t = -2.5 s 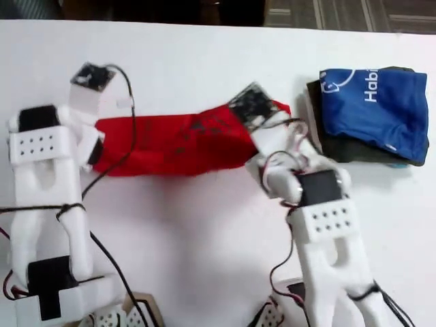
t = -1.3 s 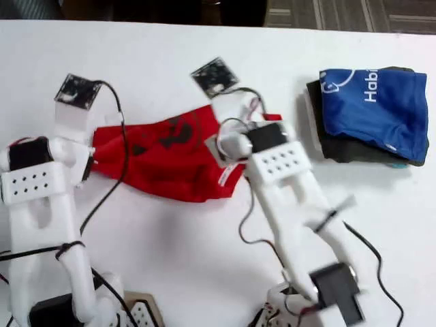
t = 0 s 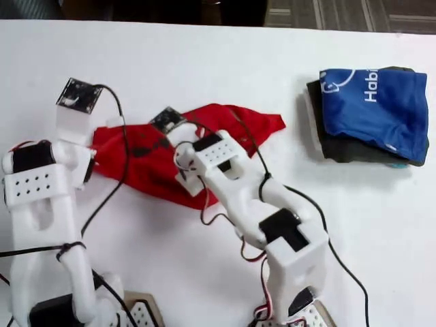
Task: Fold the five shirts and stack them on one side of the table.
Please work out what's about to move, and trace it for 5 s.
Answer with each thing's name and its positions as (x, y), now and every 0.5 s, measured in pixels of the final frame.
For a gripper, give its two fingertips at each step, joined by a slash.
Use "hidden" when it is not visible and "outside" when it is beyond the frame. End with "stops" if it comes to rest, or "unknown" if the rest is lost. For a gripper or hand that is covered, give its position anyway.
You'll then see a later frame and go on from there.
left gripper: (86, 158)/(82, 157) (86, 158)/(82, 157) (86, 158)/(82, 157) (86, 158)/(82, 157) (87, 159)/(82, 157) (87, 159)/(82, 157) (87, 159)/(82, 157) (87, 159)/(82, 157) (87, 159)/(83, 157) (96, 159)/(92, 158) (95, 156)/(90, 155)
right gripper: (193, 181)/(209, 168) (192, 178)/(206, 167) (194, 177)/(198, 173) (199, 176)/(203, 172) (215, 163)/(219, 159) (204, 193)/(219, 181) (204, 198)/(215, 187) (206, 198)/(210, 193) (238, 166)/(245, 161) (235, 186)/(240, 181) (245, 167)/(250, 162)

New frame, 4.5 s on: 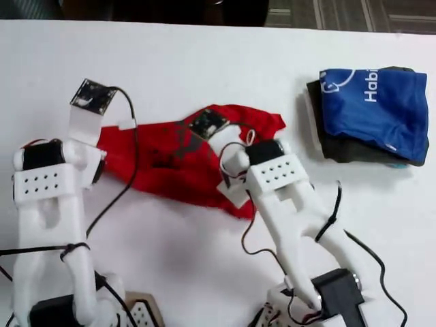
red t-shirt: (193, 158) (192, 151) (191, 144) (199, 141) (202, 168) (211, 183) (212, 196) (217, 221) (200, 194) (198, 165) (198, 177)
left gripper: (96, 159)/(92, 158) (95, 156)/(90, 155) (93, 151)/(89, 150) (84, 149)/(79, 147) (60, 153)/(52, 151) (52, 153)/(42, 150) (22, 159)/(11, 157) (11, 186)/(0, 185) (59, 128)/(52, 125) (100, 99)/(96, 97) (114, 117)/(110, 114)
right gripper: (235, 186)/(240, 181) (245, 167)/(250, 162) (260, 153)/(264, 149) (291, 136)/(296, 132) (329, 129)/(338, 124) (375, 147)/(390, 141) (385, 160)/(401, 153) (403, 199)/(420, 194) (315, 93)/(324, 88) (294, 81)/(299, 78) (276, 110)/(281, 108)

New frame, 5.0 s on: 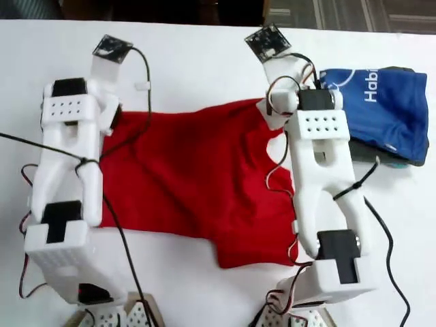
red t-shirt: (198, 177) (198, 177) (198, 177) (198, 176) (198, 176) (202, 160) (214, 168) (239, 195) (238, 213) (232, 218) (211, 177)
left gripper: (114, 117)/(110, 114) (115, 117)/(109, 114) (118, 119)/(103, 112) (113, 116)/(106, 112) (108, 117)/(104, 116) (89, 97)/(85, 96) (70, 123)/(65, 121) (54, 152)/(46, 149) (41, 159)/(31, 156) (41, 157)/(31, 154) (78, 110)/(72, 108)
right gripper: (276, 110)/(281, 108) (284, 110)/(289, 108) (288, 111)/(293, 109) (289, 112)/(294, 110) (289, 112)/(294, 110) (307, 78)/(313, 74) (330, 91)/(339, 86) (389, 152)/(403, 146) (397, 175)/(412, 168) (387, 152)/(402, 146) (322, 90)/(330, 86)

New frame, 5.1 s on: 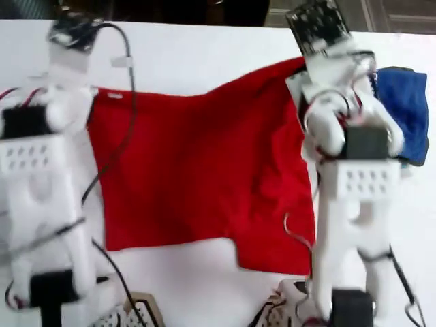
red t-shirt: (206, 167) (206, 166) (205, 160) (204, 160) (203, 169) (203, 174) (204, 181) (206, 190) (207, 199) (209, 202) (210, 204)
left gripper: (87, 99)/(82, 97) (108, 82)/(104, 80) (105, 85)/(101, 83) (102, 92)/(98, 90) (99, 106)/(95, 104) (96, 114)/(91, 112) (97, 141)/(93, 139) (100, 173)/(96, 171) (104, 205)/(100, 202) (109, 202)/(102, 198) (116, 190)/(104, 184)
right gripper: (306, 76)/(312, 72) (298, 82)/(303, 80) (293, 70)/(298, 67) (285, 71)/(290, 69) (272, 93)/(277, 91) (279, 98)/(284, 96) (287, 131)/(292, 129) (295, 172)/(300, 169) (302, 214)/(307, 210) (299, 213)/(307, 206) (293, 201)/(306, 192)

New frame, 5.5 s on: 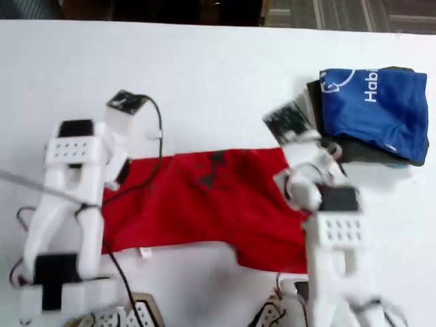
red t-shirt: (211, 206) (206, 194) (203, 184) (201, 179) (201, 177) (201, 177) (201, 177) (201, 177) (201, 177) (201, 176) (198, 171)
left gripper: (122, 178)/(106, 171) (118, 162)/(102, 155) (112, 148)/(98, 140) (103, 143)/(89, 135) (105, 170)/(93, 163) (111, 189)/(100, 184) stops
right gripper: (287, 189)/(305, 177) (277, 168)/(294, 159) (269, 149)/(286, 143) (274, 142)/(290, 136) (270, 178)/(286, 170) (260, 231)/(276, 218) (255, 244)/(272, 230) (256, 253)/(272, 240) (259, 242)/(266, 236) (264, 234)/(268, 230) (268, 206)/(272, 203)

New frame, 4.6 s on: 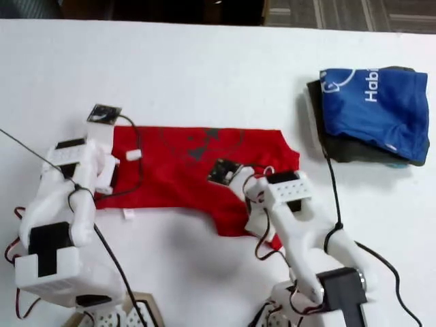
red t-shirt: (201, 176) (196, 169) (191, 162) stops
left gripper: (111, 191)/(101, 187) (111, 191)/(101, 187) (111, 191)/(101, 187) (111, 191)/(101, 187) (111, 191)/(101, 187) (111, 191)/(101, 187) (111, 191)/(101, 187) (111, 191)/(101, 187) (111, 191)/(101, 187) (99, 183)/(88, 181) (83, 172)/(72, 173)
right gripper: (265, 232)/(269, 229) (268, 196)/(272, 192) (266, 158)/(270, 154) (274, 136)/(279, 133) (275, 146)/(285, 140) (256, 174)/(267, 168) (236, 163)/(246, 156) (240, 149)/(249, 144) (233, 152)/(242, 147) (257, 149)/(266, 144) (289, 144)/(298, 139)

